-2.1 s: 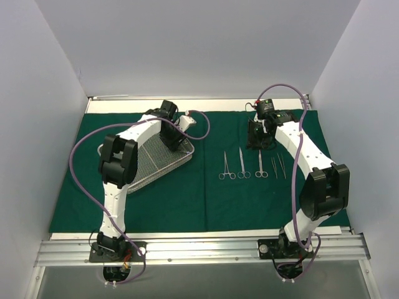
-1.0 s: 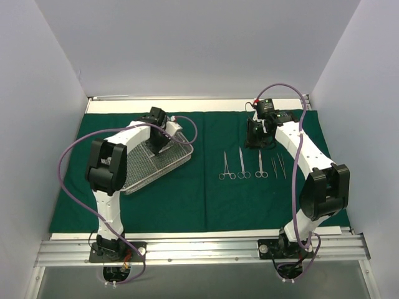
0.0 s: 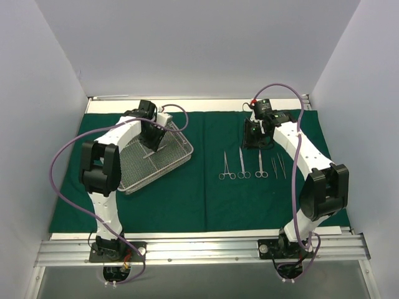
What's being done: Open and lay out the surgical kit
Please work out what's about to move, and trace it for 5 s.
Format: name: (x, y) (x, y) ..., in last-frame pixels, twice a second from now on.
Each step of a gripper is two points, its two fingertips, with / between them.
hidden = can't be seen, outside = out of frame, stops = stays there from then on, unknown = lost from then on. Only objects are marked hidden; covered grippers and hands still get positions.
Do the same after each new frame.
flat steel scalpel handle: (154, 152) (154, 152) (154, 152) (154, 152) (152, 153) (151, 154) (150, 155) (151, 155) (147, 151) stops
left gripper: (153, 151)/(156, 149) (161, 147)/(164, 146) (166, 146)/(170, 144) (165, 146)/(169, 145) (163, 148)/(167, 147) (159, 149)/(163, 148) (157, 150)/(161, 149) (157, 148)/(160, 147) (146, 135)/(152, 135) (142, 132)/(150, 133) (143, 140)/(151, 141)
right gripper: (243, 148)/(247, 148) (242, 149)/(247, 150) (242, 150)/(247, 151) (241, 150)/(246, 151) (240, 150)/(245, 151) (239, 150)/(244, 151) (239, 150)/(244, 151) (239, 150)/(244, 151) (233, 144)/(238, 145) (227, 142)/(232, 143) (224, 142)/(229, 143)

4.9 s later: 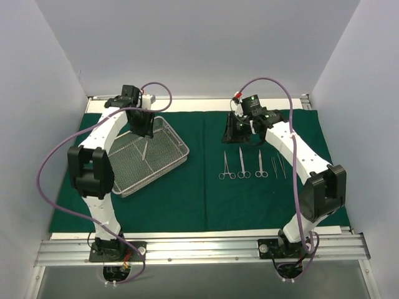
left gripper: (143, 137)/(152, 138) (142, 149)/(150, 149) (141, 158)/(148, 157) (141, 154)/(146, 154) (142, 151)/(146, 150) (142, 145)/(147, 145) (143, 140)/(147, 139) (144, 140)/(148, 140) (145, 139)/(148, 139) (144, 137)/(151, 136) (143, 134)/(154, 132)
right gripper: (223, 142)/(228, 143) (228, 144)/(233, 144) (232, 145)/(237, 145) (232, 144)/(237, 145) (230, 144)/(235, 145) (228, 146)/(233, 146) stops

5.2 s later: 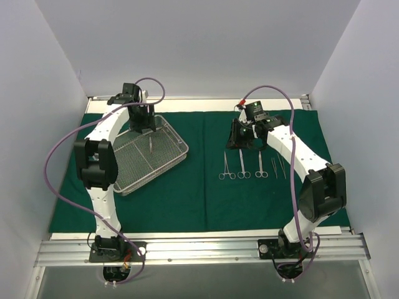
flat steel scalpel handle: (150, 142) (150, 142) (150, 141) (151, 142) (152, 146) (152, 149) (153, 152) (154, 151) stops
left gripper: (142, 133)/(155, 131) (146, 134)/(154, 133) (148, 135)/(152, 135) (149, 136)/(152, 135) (150, 138)/(152, 138) (150, 139)/(152, 139) (151, 140)/(153, 139) (151, 140)/(153, 139) (151, 140)/(153, 139) (149, 142)/(158, 140) (148, 146)/(164, 143)
right gripper: (226, 148)/(231, 148) (226, 150)/(231, 150) (226, 151)/(231, 152) (227, 152)/(232, 152) (222, 146)/(227, 146) (190, 144)/(195, 145) (163, 144)/(168, 145) (157, 146)/(162, 146) (153, 147)/(158, 147) (164, 131)/(173, 132) (186, 109)/(199, 112)

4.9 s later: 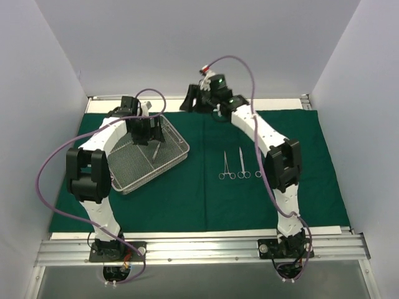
flat steel scalpel handle: (157, 151) (156, 152) (155, 153) (155, 152) (154, 151) (150, 149) (155, 146) (164, 147) (168, 147) (172, 146) (172, 145)
left gripper: (147, 145)/(164, 141) (151, 148)/(165, 147) (152, 152)/(163, 153) (151, 155)/(158, 155) (152, 155)/(156, 155) (148, 152)/(151, 152) (153, 146)/(156, 145) (161, 146)/(163, 145) (166, 147)/(168, 145) (169, 146)/(171, 144) (167, 146)/(173, 142)
right gripper: (180, 109)/(193, 111) (206, 111)/(222, 116) (227, 112)/(246, 119) (227, 112)/(246, 118) (210, 115)/(227, 119) (187, 117)/(204, 120) (175, 122)/(191, 124) (176, 128)/(189, 133) (170, 131)/(180, 137) (166, 135)/(173, 139) (168, 135)/(172, 138)

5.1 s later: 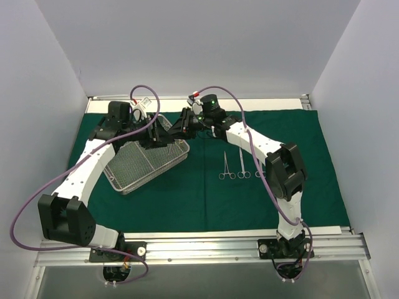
flat steel scalpel handle: (171, 145) (171, 140) (170, 151) (172, 186) (170, 197) hidden hidden (179, 167) (197, 156) (210, 156) (214, 163)
left gripper: (166, 146)/(174, 141) (174, 149)/(176, 146) (171, 166)/(173, 164) (175, 196)/(176, 193) (173, 206)/(175, 203) (167, 206)/(170, 203) (163, 205)/(167, 200) (156, 185)/(166, 177) (139, 170)/(155, 159) (127, 161)/(147, 150) (127, 155)/(148, 147)
right gripper: (168, 134)/(171, 138) (165, 128)/(169, 131) (183, 129)/(196, 133) (188, 155)/(189, 193) (178, 162)/(185, 200) (168, 182)/(174, 206) (164, 195)/(167, 203) (175, 176)/(178, 179) (195, 160)/(198, 160) (208, 160)/(212, 160) (212, 165)/(216, 165)

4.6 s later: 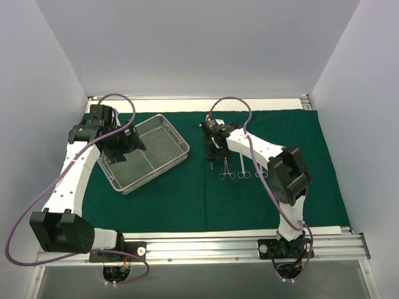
wire mesh tray: (141, 153) (141, 153) (141, 153) (141, 153) (141, 153) (141, 153) (146, 153) (151, 153) (146, 149) (144, 153) (140, 156)
flat steel scalpel handle: (211, 157) (214, 164) stops
long thin steel instrument: (150, 131) (150, 131) (150, 131) (150, 131) (150, 131) (150, 131) (149, 132) (148, 132) (136, 140) (129, 165) (124, 172)
left gripper: (126, 160)/(146, 149) (127, 154)/(148, 146) (128, 148)/(148, 142) (131, 139)/(143, 137) (127, 131)/(143, 130) (130, 129)/(143, 132) (131, 133)/(138, 134) (131, 138)/(134, 136) (123, 134)/(126, 133) (127, 135)/(130, 134) (114, 131)/(130, 130)
right gripper: (209, 161)/(213, 161) (213, 166)/(216, 166) (211, 168)/(218, 168) (202, 149)/(216, 150) (175, 124)/(187, 123) (174, 134)/(183, 133) (175, 130)/(181, 130) (176, 126)/(180, 127) (169, 119)/(173, 121) (171, 128)/(175, 130) (170, 133)/(174, 135)

